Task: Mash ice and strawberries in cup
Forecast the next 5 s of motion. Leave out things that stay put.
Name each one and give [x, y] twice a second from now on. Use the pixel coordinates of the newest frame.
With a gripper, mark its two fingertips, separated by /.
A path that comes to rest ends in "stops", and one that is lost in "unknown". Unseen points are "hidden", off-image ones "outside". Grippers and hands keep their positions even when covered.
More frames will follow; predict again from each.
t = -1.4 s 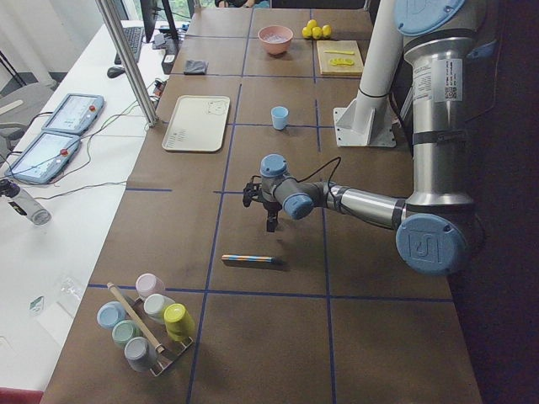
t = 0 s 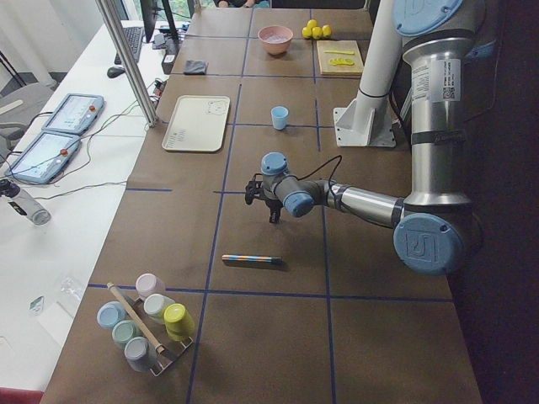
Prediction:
robot's left gripper: [276, 224]/[277, 218] [271, 208]/[272, 202] [263, 169]/[264, 163] [277, 130]/[277, 125] [281, 114]/[281, 109] [282, 108]/[281, 104] [282, 111]/[281, 101] [278, 116]/[277, 103] [252, 148]/[255, 133] [232, 192]/[237, 175] [223, 228]/[231, 207]

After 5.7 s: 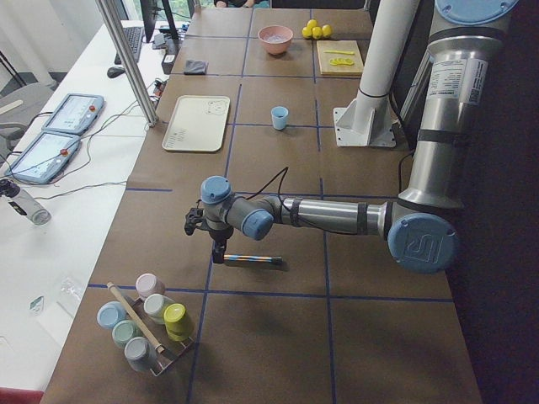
steel muddler with black tip: [252, 260] [252, 260] [252, 260] [252, 260] [252, 260] [251, 259] [251, 258] [249, 245] [243, 206] [236, 166] hidden
robot's left gripper: [221, 262]/[227, 240] [223, 270]/[228, 247] [228, 269]/[233, 246] [233, 266]/[237, 244] [234, 268]/[239, 245] [236, 270]/[240, 248] [237, 268]/[240, 251] [236, 257]/[238, 250] [226, 217]/[229, 211] [217, 167]/[221, 161] [225, 126]/[230, 120]

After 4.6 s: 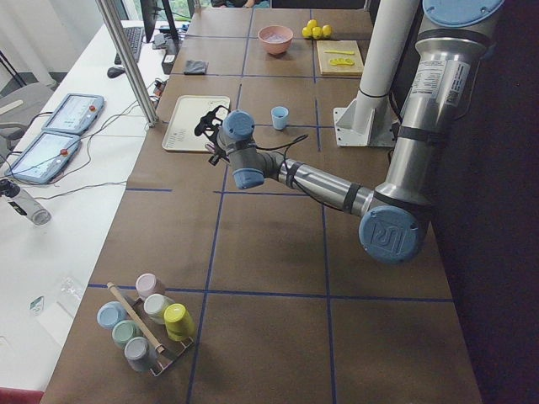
steel muddler with black tip: [235, 157] hidden hidden hidden hidden [277, 89] [275, 94] [271, 94] [266, 92] [261, 90] [265, 98]
robot's left gripper: [217, 158]/[221, 153] [228, 119]/[232, 114] [246, 84]/[252, 81] [267, 77]/[273, 74] [274, 75]/[279, 73] [271, 81]/[276, 78] [269, 87]/[275, 84] [268, 88]/[274, 86] [262, 79]/[268, 77] [254, 80]/[259, 78] [251, 86]/[257, 83]

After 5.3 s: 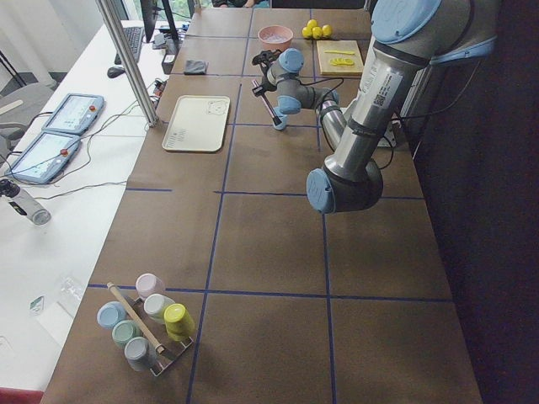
steel muddler with black tip: [267, 104] [263, 132] [260, 161] [257, 190] [258, 216] [259, 243] [259, 258] [258, 268] [258, 276] stops
robot's left gripper: [256, 96]/[261, 93] [260, 121]/[265, 118] [251, 149]/[256, 145] [241, 194]/[244, 189] [240, 230]/[243, 224] [243, 251]/[245, 245] [243, 268]/[244, 262] [242, 279]/[243, 270] [240, 280]/[243, 257] [236, 277]/[243, 253] [231, 286]/[239, 259]

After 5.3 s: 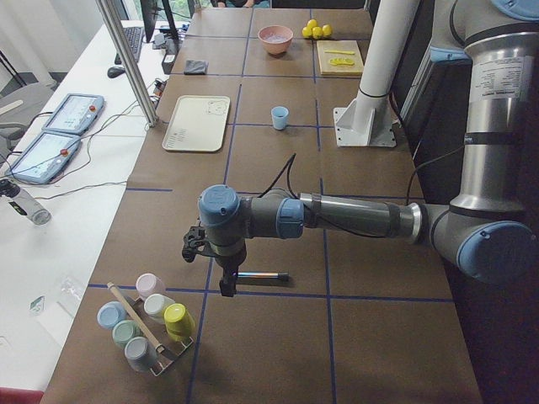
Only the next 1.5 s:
robot's left gripper: [232, 292]/[239, 262] [236, 298]/[241, 266] [243, 304]/[246, 271] [248, 313]/[251, 280]

